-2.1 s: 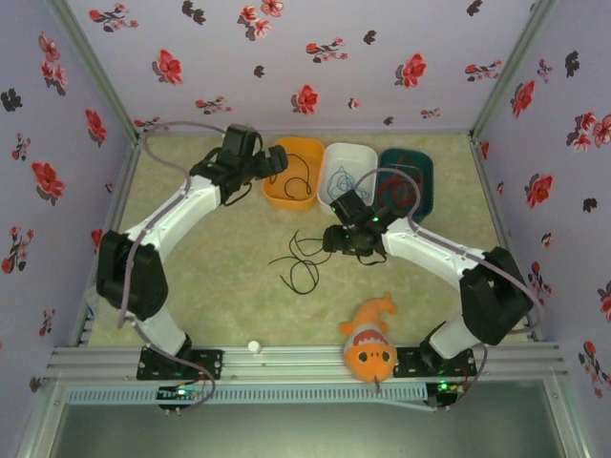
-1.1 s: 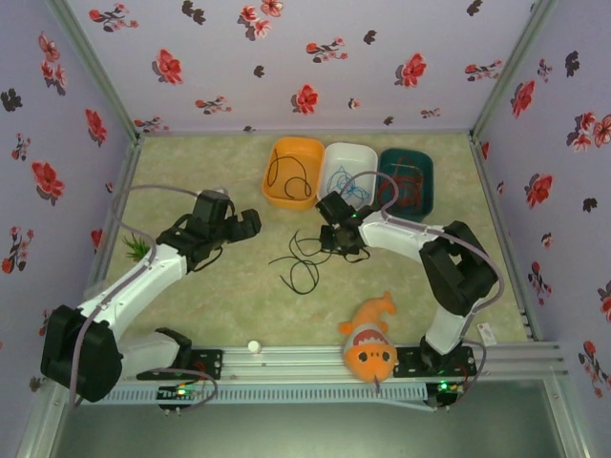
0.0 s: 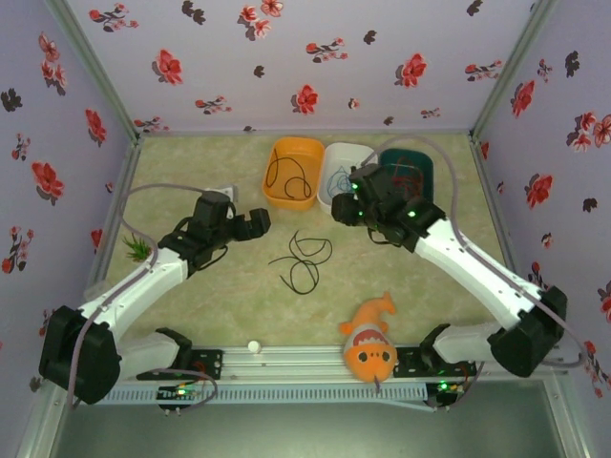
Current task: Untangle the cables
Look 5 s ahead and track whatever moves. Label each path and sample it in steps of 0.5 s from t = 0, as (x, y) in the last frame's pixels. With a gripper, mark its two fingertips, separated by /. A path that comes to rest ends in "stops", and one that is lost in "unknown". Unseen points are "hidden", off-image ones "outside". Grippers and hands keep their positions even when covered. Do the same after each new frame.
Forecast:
black cable: (310, 248) (310, 248) (311, 243) (314, 223) (310, 199) (308, 190) (303, 183) (300, 166) (299, 150) (291, 145) (293, 147)
robot's left gripper: (233, 222)/(264, 216) (234, 223)/(265, 218) (234, 225)/(265, 219) (238, 225)/(269, 221) (246, 221)/(275, 219) (272, 182)/(302, 185) (266, 186)/(285, 188) (217, 188)/(242, 184) (224, 180)/(258, 181) (231, 180)/(264, 182) (232, 184)/(264, 186)
robot's right gripper: (338, 205)/(352, 206) (326, 248)/(345, 249) (327, 243)/(331, 243) (323, 209)/(325, 209) (327, 179)/(328, 179) (323, 182)/(324, 181) (327, 178)/(328, 178) (344, 146)/(344, 146) (327, 116)/(327, 116) (313, 107)/(313, 107) (320, 114)/(320, 114)

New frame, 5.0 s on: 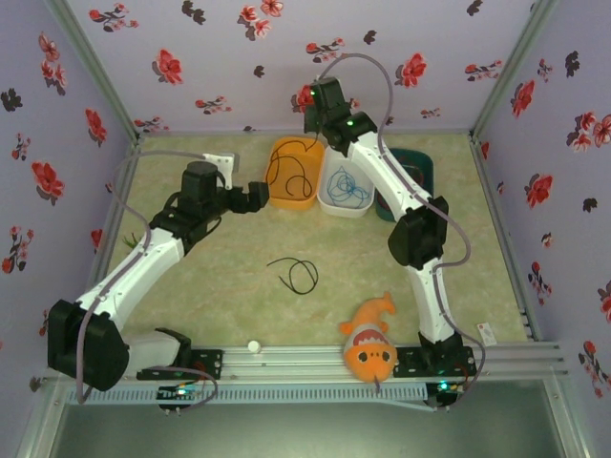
black cable: (293, 147) (299, 160) (289, 166) stops
black cable: (298, 275) (298, 275) (298, 275) (298, 275) (298, 275) (298, 275) (298, 275) (298, 275) (296, 274) (290, 256) (289, 237)
robot's left gripper: (232, 183)/(264, 186) (232, 186)/(264, 188) (230, 186)/(262, 187) (230, 187)/(262, 188) (231, 191)/(262, 190) (240, 222)/(268, 222) (230, 244)/(261, 237) (215, 247)/(245, 235) (214, 248)/(244, 235) (220, 248)/(250, 238) (252, 240)/(276, 237)
robot's right gripper: (319, 114)/(320, 114) (329, 132)/(329, 132) (306, 151)/(306, 151) (303, 168)/(309, 167) (301, 153)/(316, 152) (327, 182)/(352, 182) (314, 259)/(334, 255) (306, 271)/(317, 268) (305, 273)/(311, 271) (302, 258)/(302, 258) (307, 232)/(307, 232)

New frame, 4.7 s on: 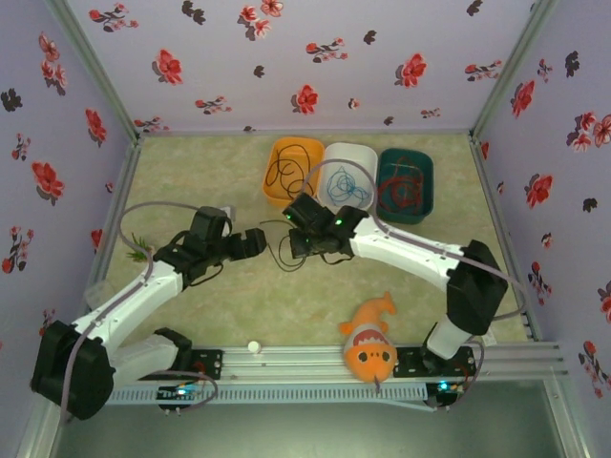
black cable: (288, 248) (289, 232) (294, 189) (299, 143) (298, 136) (301, 138) (301, 149) (299, 156) (301, 158) (302, 158) (300, 164)
robot's left gripper: (233, 245)/(261, 239) (259, 237)/(278, 235) (246, 237)/(261, 232) (220, 236)/(247, 221) (216, 240)/(244, 225) stops
robot's right gripper: (302, 243)/(302, 243) (306, 226)/(306, 226) (319, 203)/(319, 203) (314, 137)/(314, 137) (309, 128)/(310, 128) (316, 129)/(316, 129) (314, 138)/(314, 138) (311, 147)/(311, 147) (316, 147)/(316, 147) (318, 146)/(318, 146) (313, 157)/(313, 157)

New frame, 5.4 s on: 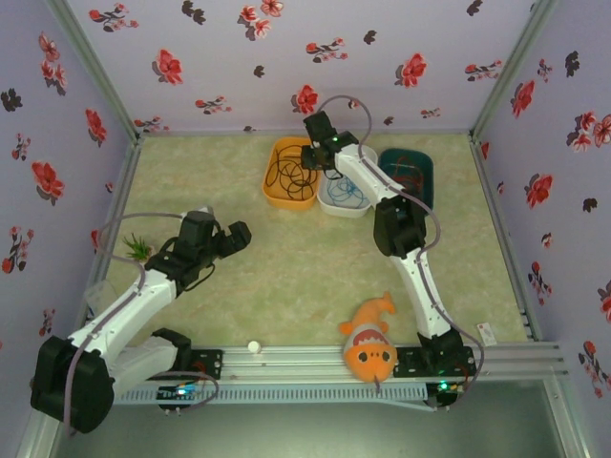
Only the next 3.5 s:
robot's left gripper: (214, 244)/(243, 231) (193, 235)/(226, 223) (163, 226)/(201, 217) (142, 228)/(179, 218) (142, 223)/(177, 214) (159, 214)/(194, 212) (174, 210)/(206, 211) (177, 211)/(208, 212)
robot's right gripper: (308, 162)/(319, 162) (331, 146)/(361, 146) (389, 189)/(428, 194) (448, 219)/(484, 238) (446, 223)/(479, 240) (432, 211)/(465, 224) (430, 210)/(463, 222) (414, 204)/(446, 211)

